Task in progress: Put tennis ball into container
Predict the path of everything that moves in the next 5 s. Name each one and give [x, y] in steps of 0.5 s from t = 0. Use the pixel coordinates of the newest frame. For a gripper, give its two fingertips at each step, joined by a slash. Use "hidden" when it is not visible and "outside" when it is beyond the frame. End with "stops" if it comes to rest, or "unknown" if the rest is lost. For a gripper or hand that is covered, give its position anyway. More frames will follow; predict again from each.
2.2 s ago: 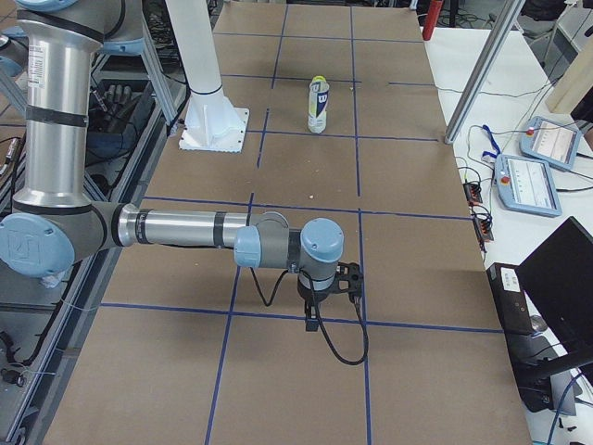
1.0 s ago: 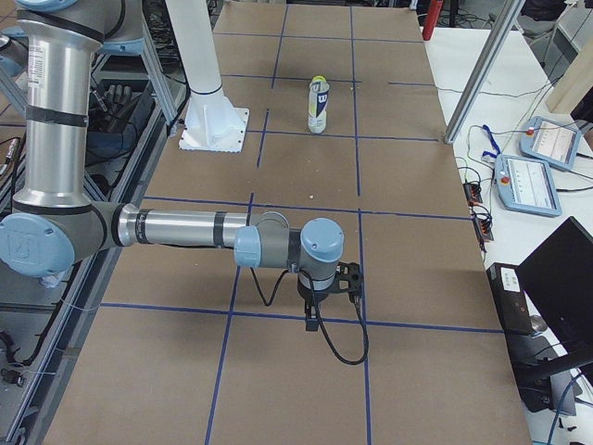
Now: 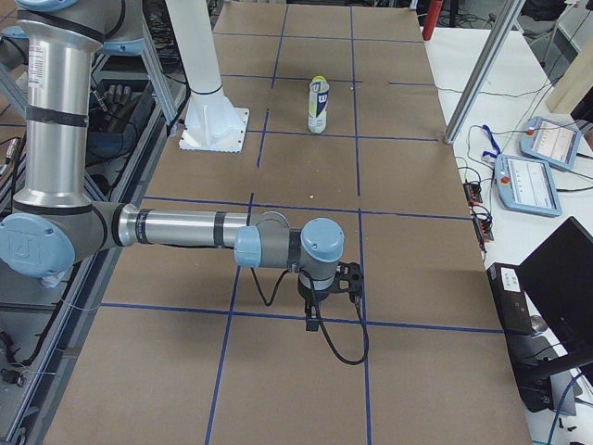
yellow tennis ball: [319, 83] [319, 83] [319, 83] [319, 83] [319, 83] [319, 83] [319, 79] [320, 72] [321, 65] [322, 55] [322, 40]
robot's left gripper: [347, 10]/[346, 18] [340, 44]/[342, 52] [331, 64]/[334, 73] [324, 75]/[327, 84] [322, 76]/[325, 86] [321, 81]/[324, 91] [319, 83]/[321, 93] [318, 85]/[320, 94] [319, 79]/[321, 86] [325, 49]/[326, 56] [322, 43]/[324, 50]

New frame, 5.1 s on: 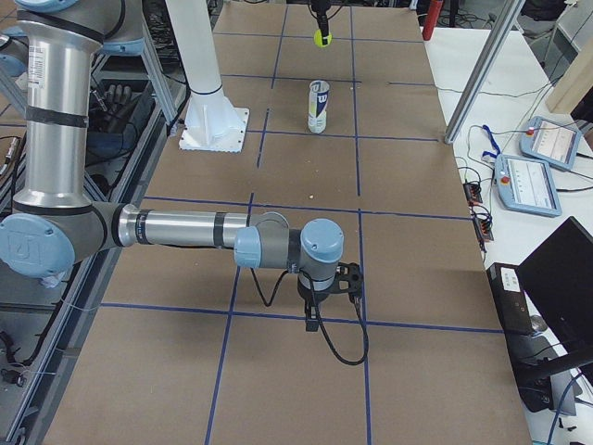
yellow tennis ball: [322, 38] [324, 62] [323, 69] [322, 74] [321, 79] [320, 89] stops
robot's left gripper: [321, 45]/[324, 52] [322, 65]/[326, 73] [320, 77]/[325, 85] [319, 78]/[324, 87] [319, 78]/[324, 87] [319, 74]/[325, 85] [319, 67]/[323, 78] [340, 40]/[339, 51] [350, 10]/[346, 19] outside/[329, 7] outside

